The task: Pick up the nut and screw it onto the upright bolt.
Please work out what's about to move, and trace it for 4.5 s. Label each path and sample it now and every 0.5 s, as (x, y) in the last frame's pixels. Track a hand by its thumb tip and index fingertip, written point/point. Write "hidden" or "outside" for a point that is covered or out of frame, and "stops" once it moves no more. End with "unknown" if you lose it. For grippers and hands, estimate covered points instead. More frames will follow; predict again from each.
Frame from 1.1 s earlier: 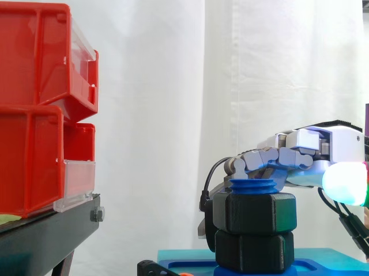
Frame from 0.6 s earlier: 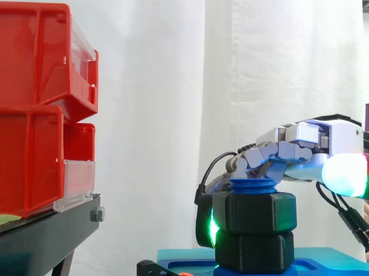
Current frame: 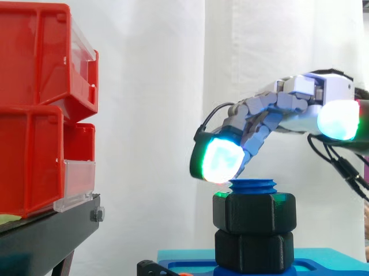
five-fingered robot hand with glowing fingertips: (332, 121)/(217, 171) (355, 120)/(251, 167) (368, 95)/(285, 134) (368, 112)/(319, 142) (368, 127)/(344, 147) (368, 131)/(331, 140) (368, 134)/(318, 133) stops

